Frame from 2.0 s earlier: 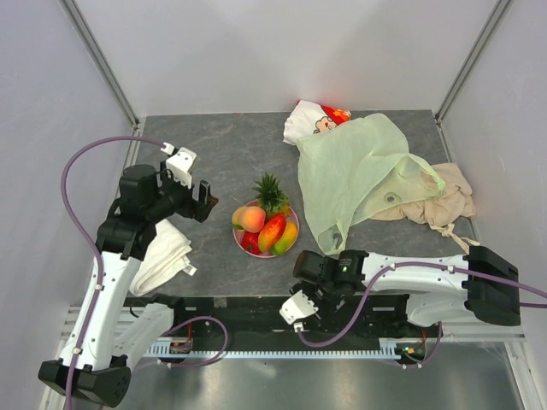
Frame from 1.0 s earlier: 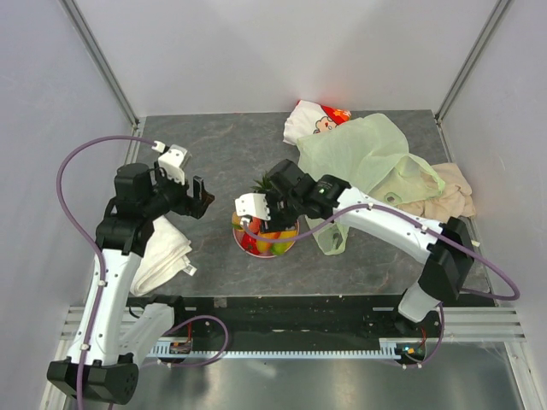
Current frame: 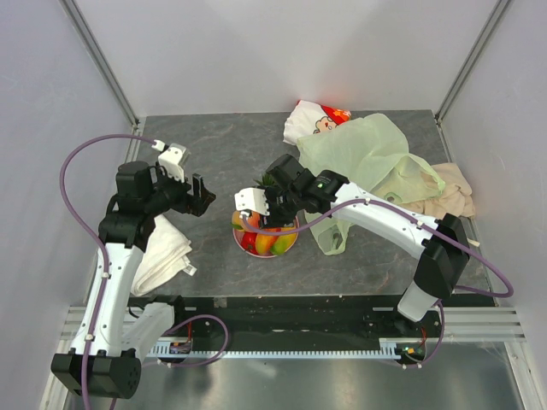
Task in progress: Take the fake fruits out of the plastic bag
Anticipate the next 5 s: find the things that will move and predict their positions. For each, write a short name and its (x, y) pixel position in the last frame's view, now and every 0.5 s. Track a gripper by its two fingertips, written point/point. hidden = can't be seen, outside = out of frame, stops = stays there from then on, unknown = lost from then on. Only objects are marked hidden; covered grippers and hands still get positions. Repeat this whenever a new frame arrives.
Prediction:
round yellow-orange citrus fruit: hidden hidden hidden hidden hidden hidden (300, 229) (328, 234) (356, 239) stops
robot's right gripper: (271, 223)/(268, 204) (272, 223)/(269, 204) (271, 219)/(272, 199) (265, 222)/(269, 203) (263, 221)/(267, 202) (264, 220)/(268, 201) (264, 224)/(270, 194) (308, 215)/(322, 191) (368, 224)/(382, 209) (378, 216)/(394, 217) (362, 233)/(375, 244)

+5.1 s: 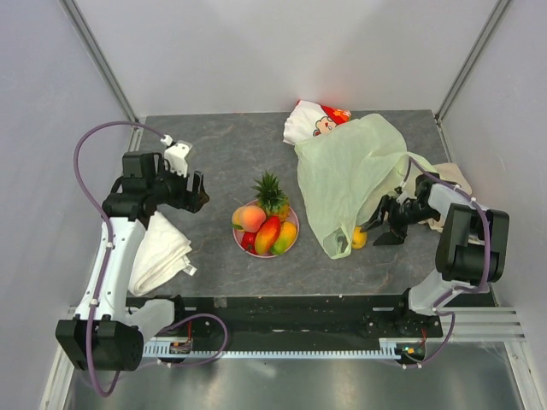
round yellow-orange citrus fruit: (357, 238) (357, 239) (356, 243) (356, 250) (356, 250) (357, 252) (360, 241) (324, 215) (274, 213) (268, 213) (268, 212)
robot's left gripper: (186, 188)/(208, 197) (180, 191)/(202, 200) (178, 191)/(201, 199) (181, 190)/(203, 199) (182, 194)/(204, 202) (180, 195)/(202, 203) (179, 195)/(201, 203) (180, 197)/(202, 204) (181, 200)/(203, 208) (181, 204)/(203, 211) (182, 207)/(203, 213)
robot's right gripper: (361, 230)/(373, 243) (358, 227)/(367, 238) (357, 237)/(363, 247) (374, 204)/(382, 211) (360, 236)/(374, 248) (354, 241)/(366, 251) (356, 243)/(362, 249) (337, 192)/(343, 190) (273, 220)/(276, 209) (268, 217)/(271, 206) (271, 216)/(274, 206)

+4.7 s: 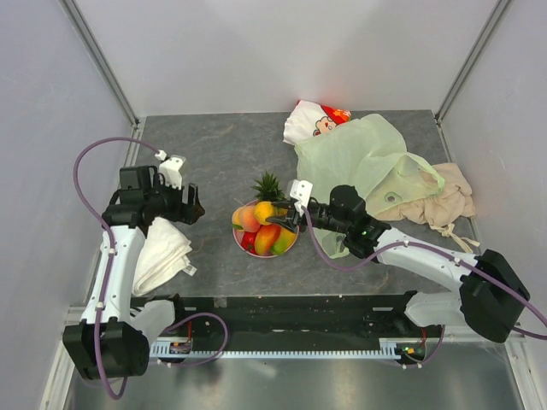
round yellow-orange citrus fruit: (266, 213) (269, 212) (270, 212) (269, 213) (272, 214) (294, 218) (323, 225) (320, 228) (320, 229) (314, 221) (303, 211)
robot's right gripper: (268, 217)/(271, 206) (272, 215)/(275, 205) (273, 216)/(277, 207) (272, 215)/(277, 206) (271, 216)/(279, 202) (271, 217)/(280, 201) (288, 215)/(299, 200) (314, 214)/(327, 198) (315, 230)/(326, 214) (313, 217)/(319, 206) (301, 219)/(307, 211)

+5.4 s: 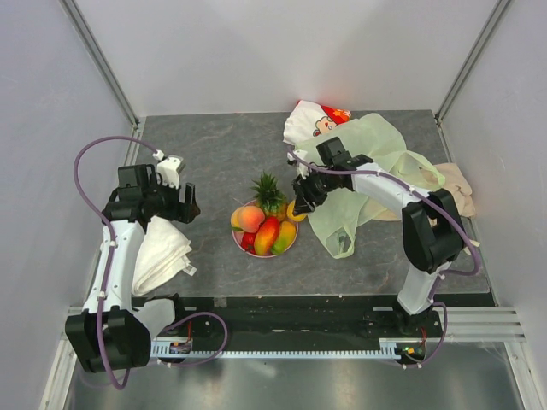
round yellow-orange citrus fruit: (297, 210) (299, 215) (303, 222) (299, 248) (302, 248) (307, 246) stops
pink-orange peach: (251, 219) (250, 219) (250, 219) (250, 219) (250, 219) (250, 219) (250, 219) (255, 220) (260, 221) (266, 221) (269, 222)
red-orange mango: (267, 236) (266, 236) (266, 236) (266, 236) (266, 236) (266, 236) (266, 236) (273, 233) (281, 231) (288, 227) (291, 222)
green-yellow mango: (284, 237) (283, 237) (283, 237) (283, 237) (283, 237) (283, 237) (283, 237) (288, 233) (293, 228) (297, 222) (297, 217)
red pepper-like fruit: (250, 242) (250, 242) (250, 242) (250, 242) (250, 242) (250, 242) (250, 242) (258, 242) (268, 243) (277, 242) (281, 240)
yellow pear-like fruit: (242, 219) (241, 219) (241, 219) (241, 219) (241, 219) (241, 219) (241, 219) (244, 222) (248, 226) (252, 229) (254, 233)
robot's left gripper: (176, 204)/(199, 210) (176, 204)/(198, 211) (176, 204)/(198, 211) (176, 204)/(199, 211) (178, 204)/(202, 211) (198, 216)/(210, 214) (219, 237)/(219, 237) (220, 239)/(222, 237) stops
robot's right gripper: (295, 213)/(301, 205) (294, 216)/(300, 208) (291, 222)/(303, 208) (311, 237)/(317, 215) (314, 261)/(310, 236) (307, 236)/(314, 216) (295, 215)/(301, 213) (293, 218)/(298, 216) (287, 206)/(290, 205) (281, 197)/(282, 196) (278, 197)/(285, 193)

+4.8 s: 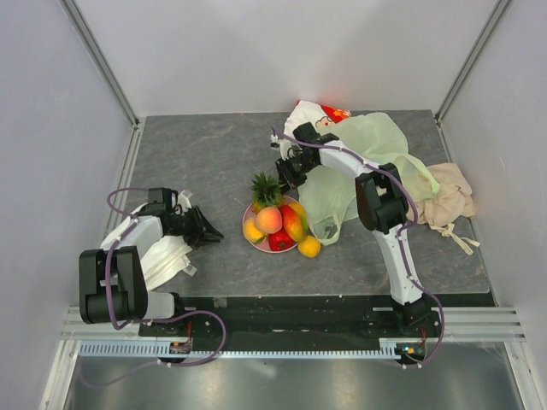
round yellow-orange citrus fruit: (309, 247) (309, 247) (312, 247) (315, 247) (314, 248) (312, 229) (300, 210) (287, 201) (280, 201) (276, 203) (275, 204)
robot's left gripper: (219, 239)/(222, 236) (217, 241)/(225, 234) (213, 224)/(223, 216) (209, 220)/(221, 214) (204, 218)/(217, 212) stops
robot's right gripper: (278, 196)/(280, 195) (284, 188)/(300, 181) (308, 187)/(324, 177) (322, 251)/(324, 224) (316, 255)/(318, 230) (317, 241)/(318, 226) (302, 218)/(304, 202) (290, 205)/(292, 190) (284, 208)/(286, 194) (277, 213)/(279, 197) (278, 212)/(281, 197)

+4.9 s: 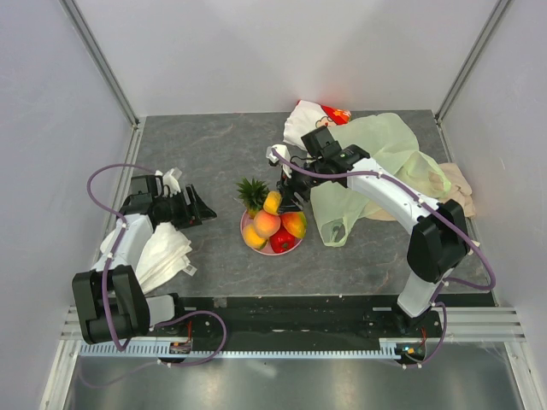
round yellow-orange citrus fruit: (274, 203) (276, 205) (278, 206) (278, 206) (279, 205) (280, 205) (279, 206) (279, 206) (282, 206) (287, 206) (287, 206)
red-orange mango: (291, 222) (291, 227) (291, 232) (290, 232) (289, 231) (290, 232) (291, 233) (291, 233) (292, 233) (293, 235) (295, 237)

